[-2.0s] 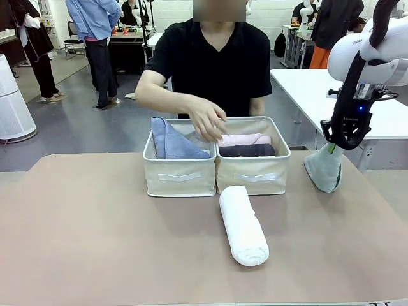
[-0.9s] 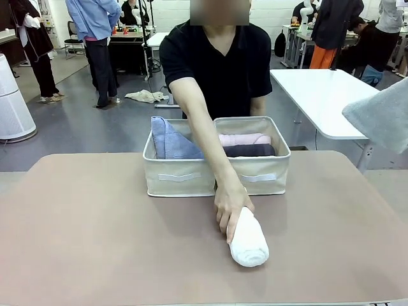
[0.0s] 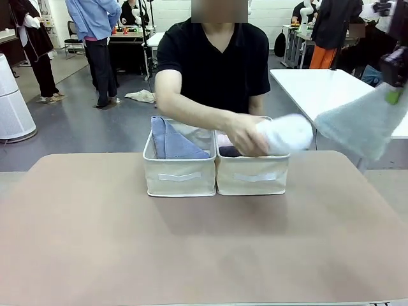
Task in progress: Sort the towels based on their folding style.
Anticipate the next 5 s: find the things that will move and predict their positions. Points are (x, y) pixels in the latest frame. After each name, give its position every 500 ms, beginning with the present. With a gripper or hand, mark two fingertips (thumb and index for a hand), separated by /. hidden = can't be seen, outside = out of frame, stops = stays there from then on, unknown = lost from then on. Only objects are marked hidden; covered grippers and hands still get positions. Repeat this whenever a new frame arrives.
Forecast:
white rolled towel: (275, 136) (250, 124) (249, 131) (249, 138) (248, 143) stops
green triangle-folded towel: (365, 120) hidden hidden hidden (358, 107) (334, 104) (326, 95) (248, 85) (202, 97) (191, 117) (190, 124)
person's hand: (267, 121)/(268, 151) (251, 119)/(265, 122) (237, 109)/(248, 112) (223, 100)/(231, 103) (212, 93)/(218, 96) outside outside outside outside outside outside
robot's right gripper: (406, 101)/(398, 103) outside outside outside (388, 74)/(382, 78) (368, 71)/(363, 75) (359, 63)/(354, 67) (258, 48)/(256, 52) (218, 71)/(217, 75) (203, 93)/(203, 97) (205, 98)/(204, 101)

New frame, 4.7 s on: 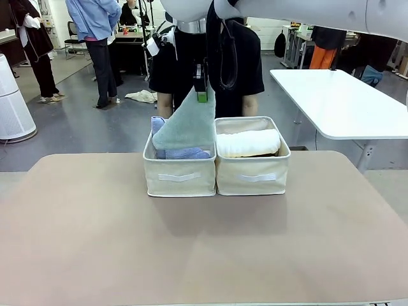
green triangle-folded towel: (190, 124) (190, 125) (187, 130) (184, 139) (185, 145) (188, 151) (190, 156) (192, 158) stops
robot's right gripper: (205, 97)/(204, 101) (205, 98)/(204, 101) (202, 103)/(201, 107) (198, 113)/(198, 116) (198, 119)/(197, 122) (200, 130)/(200, 133) (201, 139)/(200, 142) (201, 144)/(201, 147) (201, 150)/(201, 153) (200, 149)/(201, 155) (199, 143)/(200, 156)

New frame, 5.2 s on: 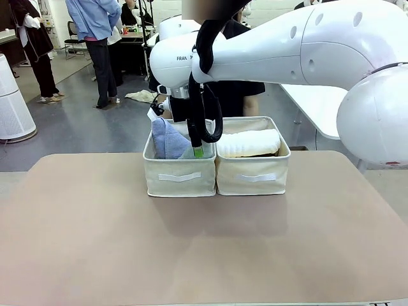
robot's right gripper: (199, 143)/(200, 156) (199, 141)/(200, 155) (199, 110)/(201, 126) (208, 106)/(209, 122) (206, 105)/(207, 122) (213, 81)/(217, 94) (288, 74)/(298, 86) (321, 82)/(331, 96) (315, 81)/(325, 95) (371, 67)/(380, 79) outside

